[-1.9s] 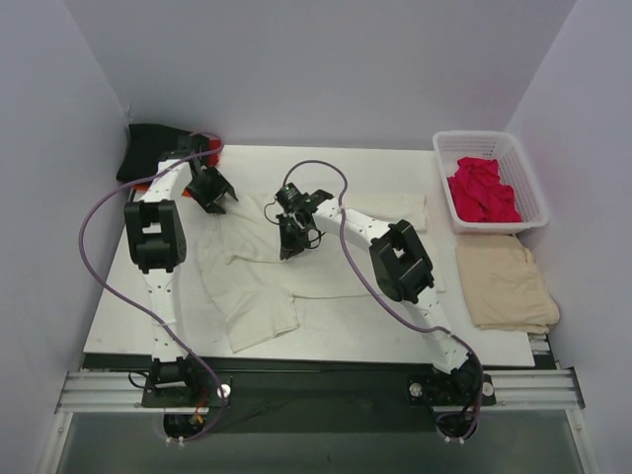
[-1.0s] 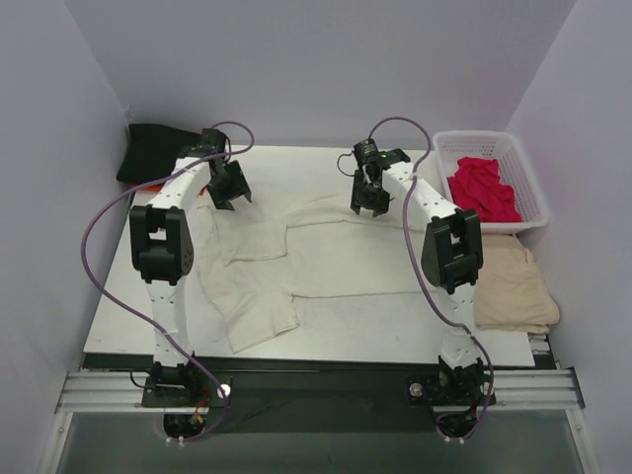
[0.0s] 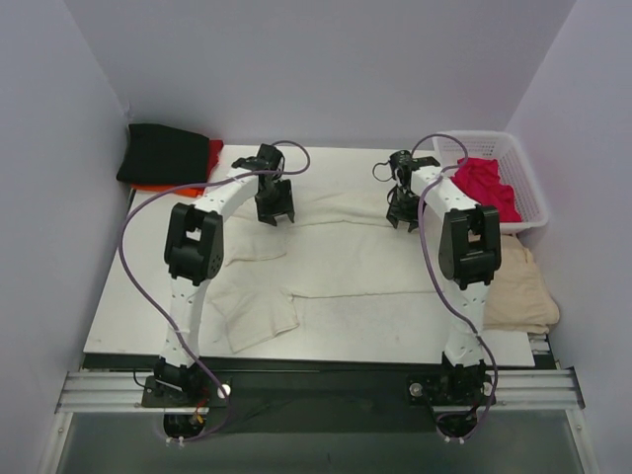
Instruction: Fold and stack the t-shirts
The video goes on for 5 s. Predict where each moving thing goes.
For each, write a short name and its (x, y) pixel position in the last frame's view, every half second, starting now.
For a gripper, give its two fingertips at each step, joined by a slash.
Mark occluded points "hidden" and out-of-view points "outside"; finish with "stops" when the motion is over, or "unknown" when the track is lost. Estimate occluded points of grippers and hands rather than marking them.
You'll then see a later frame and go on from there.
robot's left gripper: (277, 224)/(293, 221) (275, 227)/(292, 225) (268, 229)/(285, 228) (264, 230)/(281, 229) (263, 230)/(280, 228) (262, 230)/(279, 228) (259, 234)/(272, 233) (255, 241)/(268, 240) (258, 232)/(275, 230) (233, 222)/(250, 218) (222, 225)/(238, 220)
robot's right gripper: (398, 227)/(410, 230) (410, 228)/(422, 232) (414, 224)/(425, 227) (410, 215)/(418, 219) (402, 224)/(410, 227) (406, 214)/(408, 214) (410, 203)/(413, 204) (410, 233)/(419, 237) (395, 214)/(404, 217) (385, 211)/(393, 213) (391, 217)/(400, 220)

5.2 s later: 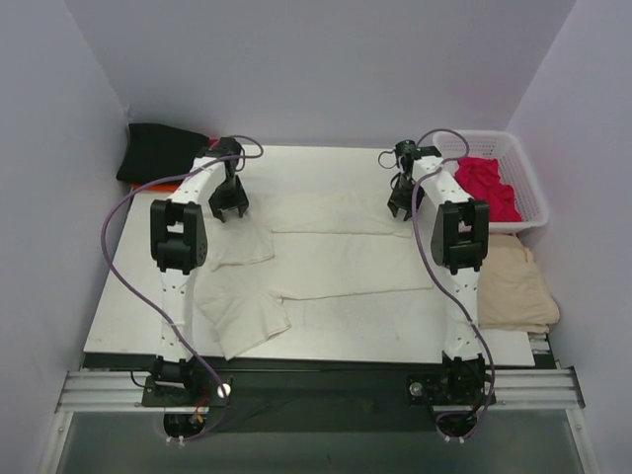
cream white t-shirt: (296, 258) (300, 248) (301, 242) (301, 239) (301, 239) (302, 239) (306, 238) stops
robot's left gripper: (224, 222)/(240, 217) (239, 209)/(254, 203) (252, 198)/(267, 192) (243, 194)/(258, 186) (238, 191)/(253, 184) (231, 190)/(248, 183) (210, 213)/(229, 207) (209, 260)/(229, 253) (206, 306)/(224, 297) (216, 317)/(231, 308) (228, 312)/(228, 312)
robot's right gripper: (396, 216)/(405, 220) (400, 211)/(410, 215) (403, 210)/(413, 214) (404, 209)/(413, 213) (389, 193)/(400, 197) (391, 205)/(401, 209) (404, 207)/(416, 211) (406, 203)/(418, 207) (378, 216)/(391, 217) (380, 221)/(392, 222) (383, 223)/(394, 224)

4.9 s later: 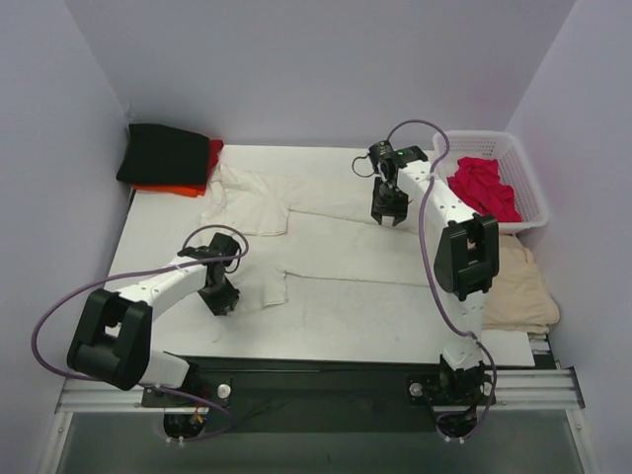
cream white t-shirt: (307, 237) (307, 237) (307, 237) (307, 237) (307, 237) (308, 238) (309, 241) (311, 239) (313, 228) (315, 224) (316, 223)
robot's left gripper: (225, 313)/(231, 309) (227, 307)/(227, 307) (224, 299)/(224, 299) (225, 297)/(225, 297) (225, 294)/(225, 294) (222, 290)/(222, 290) (216, 287)/(216, 287) (211, 272)/(211, 272) (208, 239)/(208, 239) (219, 213)/(219, 213) (222, 200)/(222, 200)
robot's right gripper: (382, 223)/(393, 224) (393, 237)/(405, 238) (424, 267)/(441, 273) (423, 274)/(438, 281) (424, 279)/(435, 284) (428, 282)/(431, 284) (431, 290)/(433, 291) (433, 278)/(436, 279) (438, 253)/(440, 255) (433, 238)/(435, 239) (427, 229)/(431, 231)

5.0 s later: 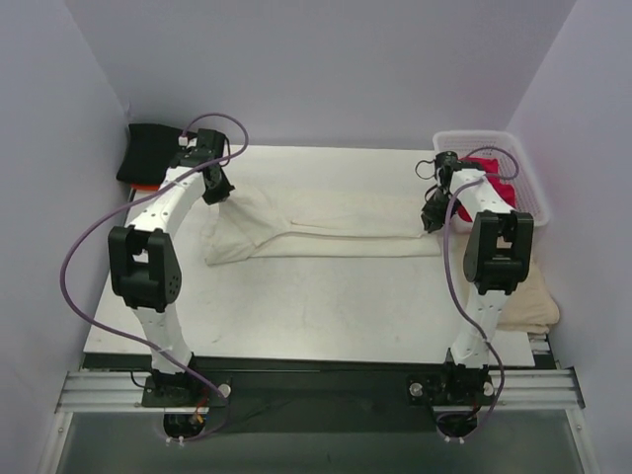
robot's left gripper: (222, 199)/(222, 199) (225, 196)/(228, 195) (222, 194)/(241, 186) (218, 212)/(236, 202) (229, 220)/(241, 212) (256, 239)/(269, 233) (250, 238)/(262, 232) (255, 240)/(257, 239) (256, 235)/(256, 235) (258, 208)/(258, 208) (275, 189)/(277, 188)
robot's right gripper: (428, 230)/(431, 232) (422, 208)/(432, 214) (381, 216)/(391, 219) (301, 223)/(313, 223) (301, 240)/(311, 240) (343, 228)/(354, 230) (344, 231)/(353, 233) (347, 233)/(357, 235) (349, 232)/(358, 234) (350, 233)/(359, 235) (356, 228)/(364, 230)

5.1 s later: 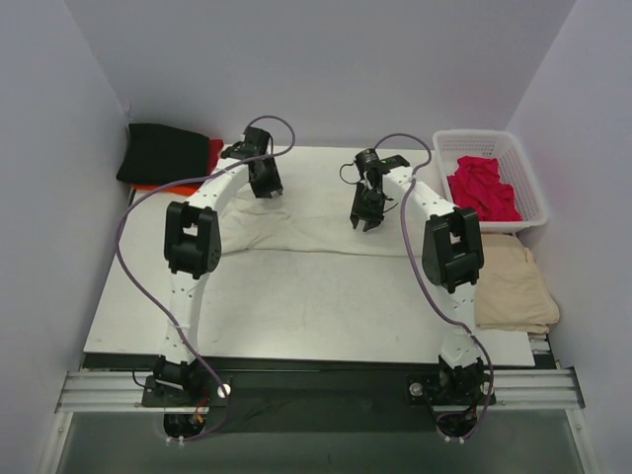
cream white t-shirt: (317, 220) (317, 220) (317, 220) (317, 221) (316, 223) (316, 226) (315, 229) (313, 233) stops
robot's left gripper: (272, 196)/(281, 193) (243, 200)/(268, 194) (223, 248)/(248, 240) (213, 255)/(235, 243) (194, 257)/(218, 246) (188, 261)/(212, 251) (178, 261)/(202, 252) (170, 275)/(195, 264) (185, 231)/(207, 216) (228, 230)/(249, 221) (237, 223)/(256, 216)
robot's right gripper: (356, 227)/(364, 230) (355, 227)/(364, 229) (371, 241)/(380, 243) (377, 242)/(386, 245) (381, 249)/(389, 251) (389, 256)/(395, 258) (392, 260)/(398, 261) (397, 270)/(402, 271) (394, 259)/(400, 260) (373, 233)/(379, 234) (366, 235)/(372, 236)

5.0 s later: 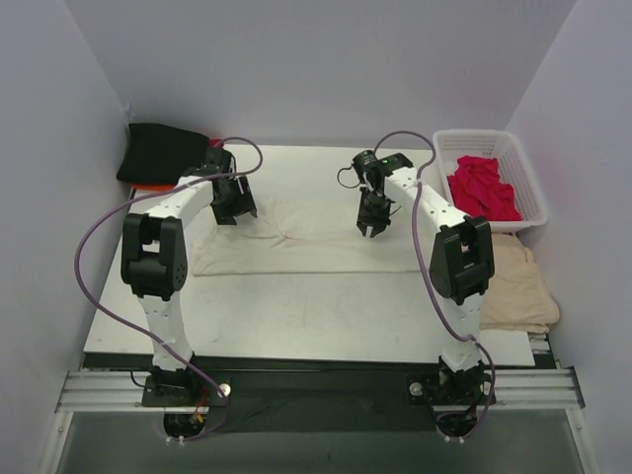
robot's left gripper: (237, 223)/(256, 216) (236, 225)/(256, 217) (236, 213)/(254, 205) (231, 224)/(248, 214) (214, 226)/(230, 213) (209, 231)/(224, 217) (204, 237)/(219, 223) (202, 240)/(218, 226) (197, 247)/(213, 235) (188, 262)/(206, 253) (189, 264)/(206, 255)
robot's right gripper: (366, 235)/(372, 236) (350, 224)/(356, 224) (305, 223)/(311, 222) (277, 215)/(286, 214) (267, 224)/(277, 222) (263, 224)/(272, 221) (264, 225)/(271, 223) (270, 227)/(271, 226) (274, 225)/(276, 224) (284, 220)/(286, 220) (294, 224)/(296, 223)

